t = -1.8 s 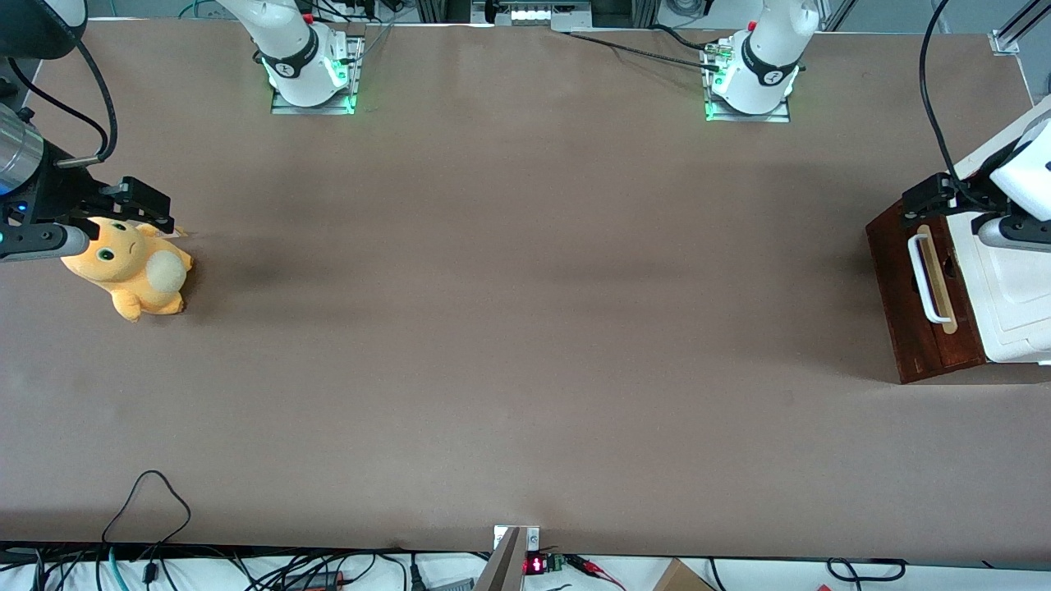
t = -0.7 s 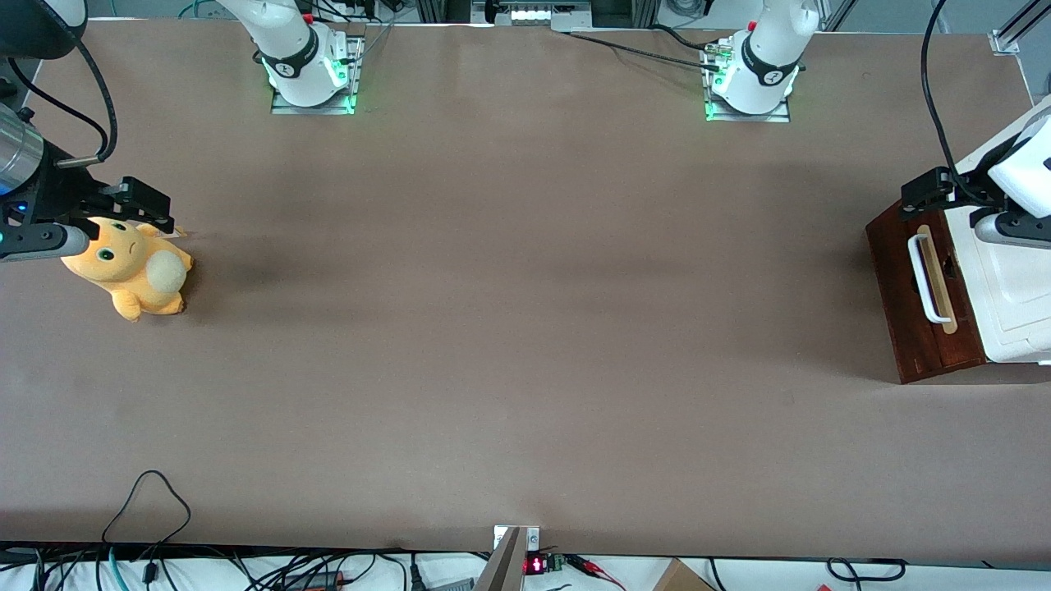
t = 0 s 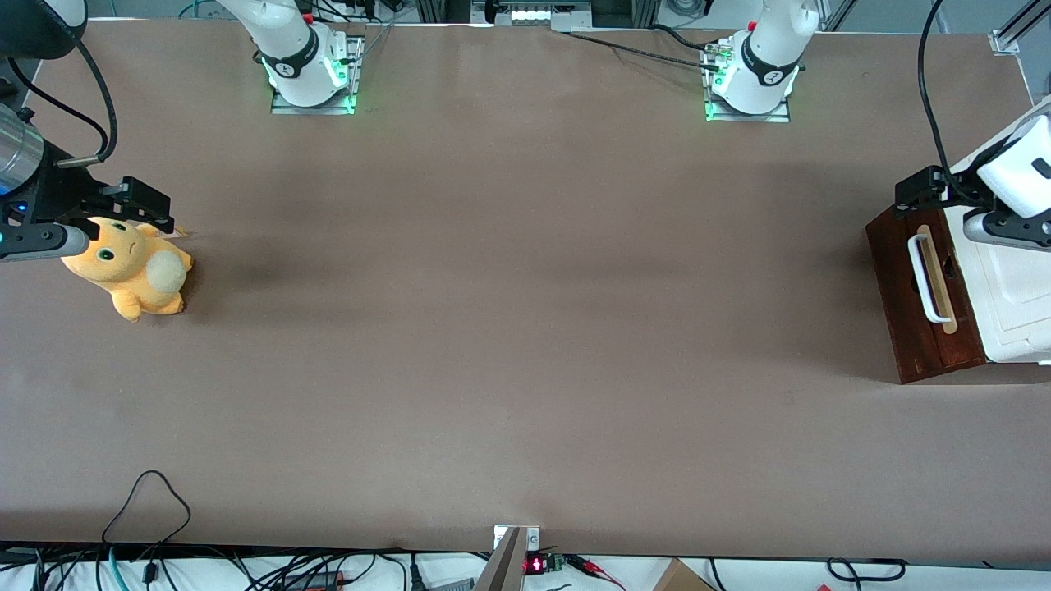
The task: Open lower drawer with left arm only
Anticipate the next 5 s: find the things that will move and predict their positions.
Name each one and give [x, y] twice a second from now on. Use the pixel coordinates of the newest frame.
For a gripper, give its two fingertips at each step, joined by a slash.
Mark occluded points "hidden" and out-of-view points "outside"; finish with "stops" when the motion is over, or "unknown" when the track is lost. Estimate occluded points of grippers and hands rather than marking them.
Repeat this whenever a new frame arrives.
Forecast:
gripper: [896, 214]/[963, 223] [876, 242]/[951, 235] [881, 262]/[945, 247] [886, 271]/[935, 259] [896, 270]/[938, 258] [890, 265]/[925, 252] [899, 267]/[932, 254] [913, 267]/[937, 256] [915, 266]/[937, 256] [925, 272]/[945, 263] [927, 273]/[943, 265]

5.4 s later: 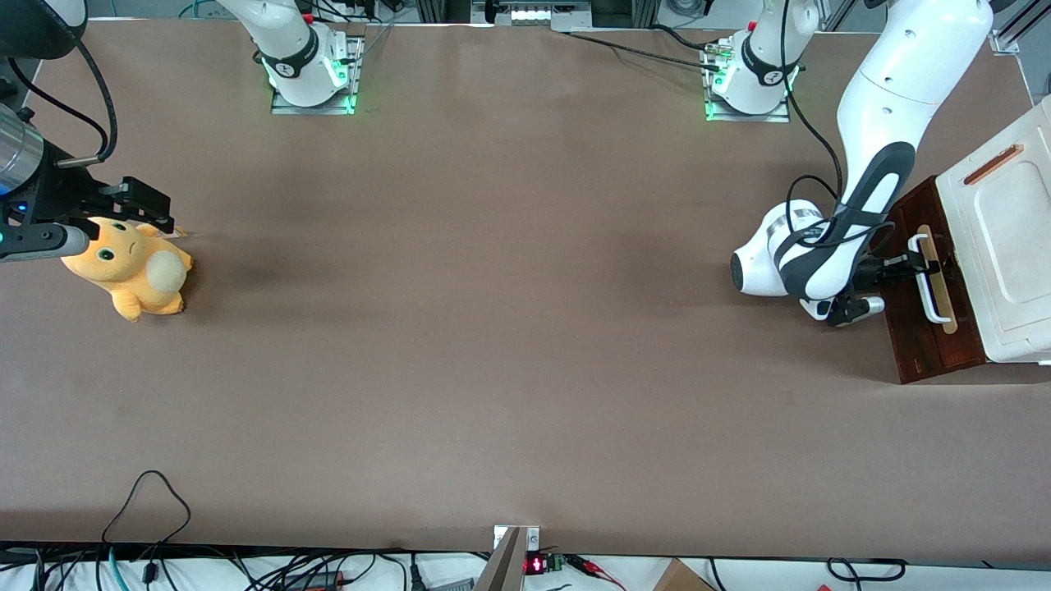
wooden lower drawer with white handle: [975, 277] [975, 277] [957, 279] [937, 280] [921, 281] stops
gripper: [930, 272]/[942, 267] [933, 271]/[940, 268] [911, 274]/[917, 271] [882, 277]/[888, 275] [874, 278]/[880, 276] [858, 287]/[870, 282] [824, 297]/[861, 284] [803, 292]/[860, 281] [841, 255]/[904, 251] [854, 235]/[918, 236] [854, 235]/[919, 236]

